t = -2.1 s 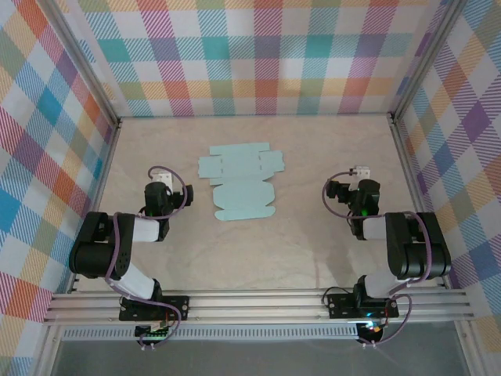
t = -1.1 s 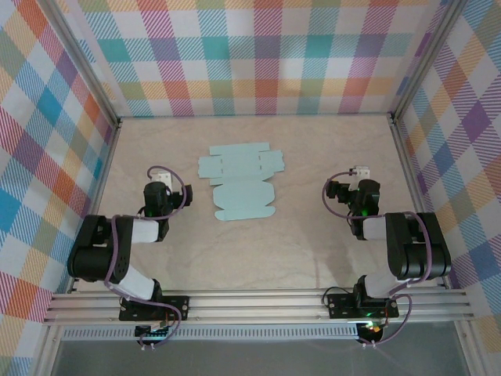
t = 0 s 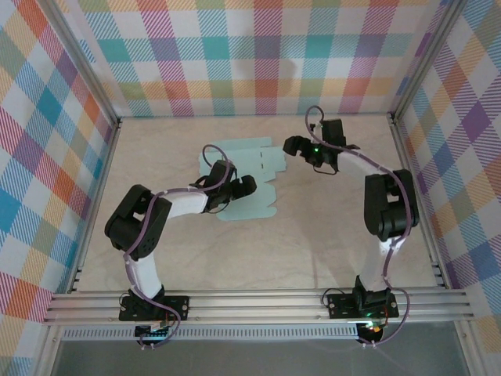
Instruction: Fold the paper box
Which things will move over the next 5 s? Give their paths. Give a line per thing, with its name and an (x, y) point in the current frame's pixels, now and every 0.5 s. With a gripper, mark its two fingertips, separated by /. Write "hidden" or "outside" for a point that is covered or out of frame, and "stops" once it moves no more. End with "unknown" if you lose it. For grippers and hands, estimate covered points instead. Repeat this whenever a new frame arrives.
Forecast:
light blue paper box blank: (243, 176) (240, 180) (240, 189) (243, 191) (243, 189) (246, 189) (253, 190) (259, 192) (263, 194) (266, 198) (267, 199)
robot's left gripper: (231, 192)/(251, 184) (228, 193)/(249, 186) (221, 187)/(245, 182) (226, 174)/(248, 169) (219, 168)/(243, 164) (210, 206)/(233, 198) (213, 203)/(236, 194) (213, 195)/(236, 189) (229, 195)/(252, 190) (231, 199)/(254, 194) (232, 199)/(255, 194)
robot's right gripper: (285, 148)/(301, 156) (265, 148)/(276, 153) (271, 165)/(284, 170) (283, 195)/(297, 200) (281, 160)/(301, 164) (267, 158)/(279, 162) (270, 167)/(273, 167) (286, 175)/(287, 175) (297, 195)/(305, 197) (300, 187)/(307, 190) (302, 193)/(306, 194)

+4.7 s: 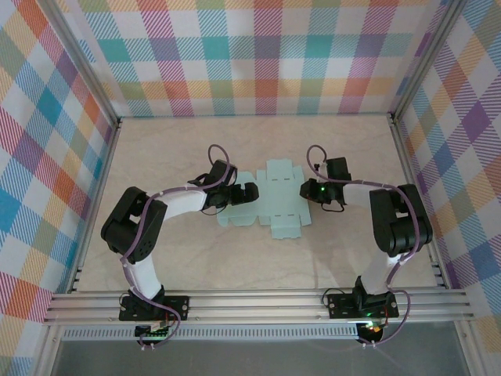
light blue paper box blank: (267, 199) (267, 199) (269, 198) (272, 195) (275, 191) (277, 188) (276, 186) (272, 187) (270, 186) (273, 188) (274, 189)
robot's left gripper: (232, 199)/(254, 194) (232, 199)/(255, 193) (233, 198)/(255, 193) (224, 195)/(248, 189) (201, 198)/(225, 189) (203, 198)/(227, 190) (204, 195)/(228, 187) (229, 164)/(251, 163) (255, 120)/(275, 114) (273, 142)/(291, 135) (275, 146)/(290, 138)
robot's right gripper: (301, 192)/(304, 192) (304, 192)/(305, 192) (305, 193)/(305, 193) (308, 186)/(308, 186) (304, 178)/(304, 178) (309, 174)/(310, 174) (306, 177)/(306, 177) (302, 172)/(302, 172) (300, 164)/(300, 164) (298, 161)/(298, 161) (297, 160)/(297, 160)

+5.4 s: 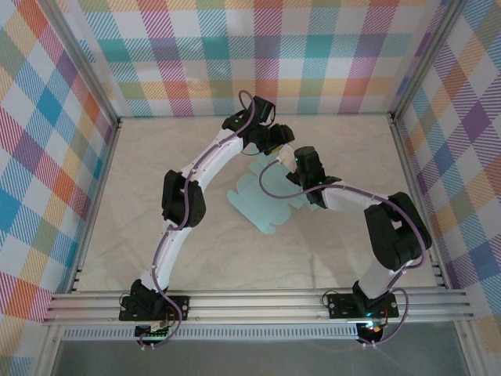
robot's left gripper: (280, 148)/(292, 141) (282, 151)/(291, 145) (285, 151)/(287, 149) (286, 150)/(287, 150) (285, 151)/(289, 148) (274, 156)/(293, 145) (224, 150)/(246, 141) (244, 161)/(259, 161) (251, 168)/(262, 167) (258, 169)/(268, 169) (264, 171)/(272, 175)
robot's right gripper: (297, 160)/(297, 160) (297, 161)/(298, 161) (298, 160)/(298, 160) (298, 161)/(298, 160) (298, 160)/(298, 160) (298, 160)/(298, 159) (314, 161)/(314, 161) (307, 165)/(307, 165) (304, 158)/(304, 158) (304, 163)/(304, 162) (304, 164)/(304, 164)

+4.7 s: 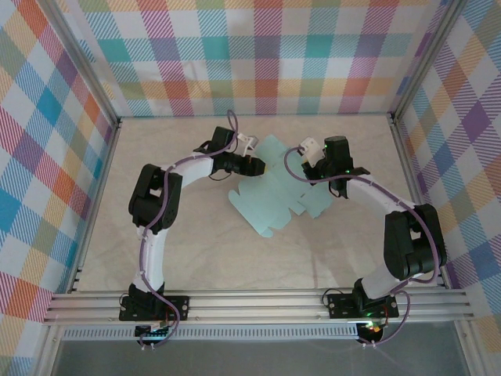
light blue paper box blank: (279, 186) (281, 189) (284, 193) (286, 194) (287, 196) (285, 197) (283, 197) (266, 197) (253, 197) (250, 196) (249, 197)
robot's left gripper: (260, 169)/(267, 170) (266, 175)/(274, 179) (273, 186)/(279, 189) (276, 190)/(283, 195) (275, 189)/(283, 194) (258, 166)/(270, 168) (234, 153)/(252, 150) (210, 153)/(229, 144) (196, 159)/(213, 148) (202, 161)/(216, 151) (198, 162)/(215, 150)
robot's right gripper: (304, 163)/(304, 163) (304, 165)/(304, 164) (304, 169)/(304, 169) (306, 169)/(306, 169) (306, 170)/(306, 170) (307, 172)/(308, 172) (305, 171)/(306, 171) (281, 167)/(281, 167) (256, 172)/(256, 171) stops

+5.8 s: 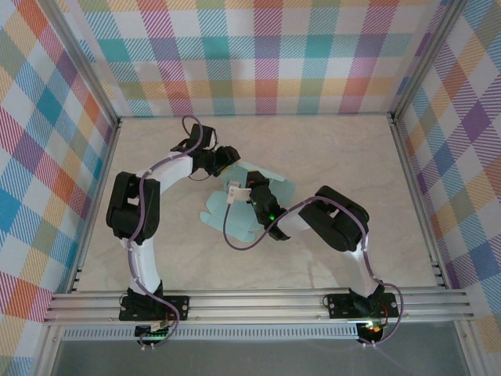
light blue paper box blank: (247, 199) (245, 204) (241, 211) (240, 213) (240, 213) (240, 213) (240, 213) (242, 212) (243, 207) (245, 196) (249, 187)
robot's left gripper: (228, 167)/(237, 159) (229, 172)/(236, 166) (221, 169)/(237, 158) (203, 166)/(223, 155) (203, 166)/(223, 155) (202, 165)/(222, 154) (202, 166)/(222, 155) (202, 167)/(222, 155) (198, 166)/(218, 155) (189, 170)/(209, 156) (185, 167)/(204, 151)
robot's right gripper: (251, 172)/(251, 172) (251, 174)/(251, 174) (250, 177)/(252, 170) (253, 180)/(265, 161) (261, 183)/(268, 173) (262, 185)/(265, 179) (262, 183)/(264, 180) (261, 183)/(262, 182) (264, 180)/(264, 180) (266, 161)/(266, 161) (266, 149)/(266, 148)

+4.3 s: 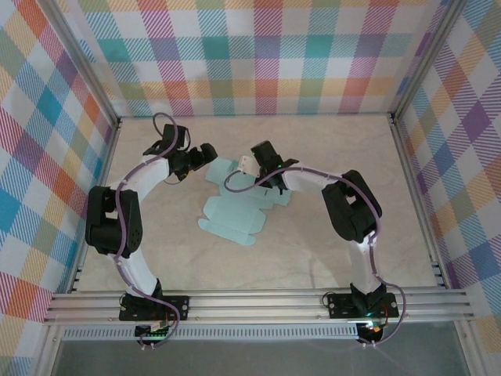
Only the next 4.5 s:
light blue paper box blank: (243, 200) (248, 191) (252, 181) (256, 172) (259, 178) (259, 184) (257, 184) (257, 183) (258, 187) (257, 194)
robot's left gripper: (191, 170)/(212, 156) (188, 167)/(208, 152) (179, 165)/(197, 149) (179, 166)/(196, 150) (180, 169)/(197, 152) (185, 168)/(202, 153) (198, 146)/(216, 133) (223, 155)/(235, 146) (228, 163)/(239, 153) (229, 170)/(239, 160)
robot's right gripper: (263, 170)/(263, 170) (269, 153)/(269, 153) (264, 148)/(264, 148) (265, 156)/(265, 156) (271, 162)/(271, 162) (267, 171)/(267, 170) (265, 167)/(265, 166) (266, 166)/(267, 165) (269, 164)/(269, 164) (265, 174)/(265, 174)

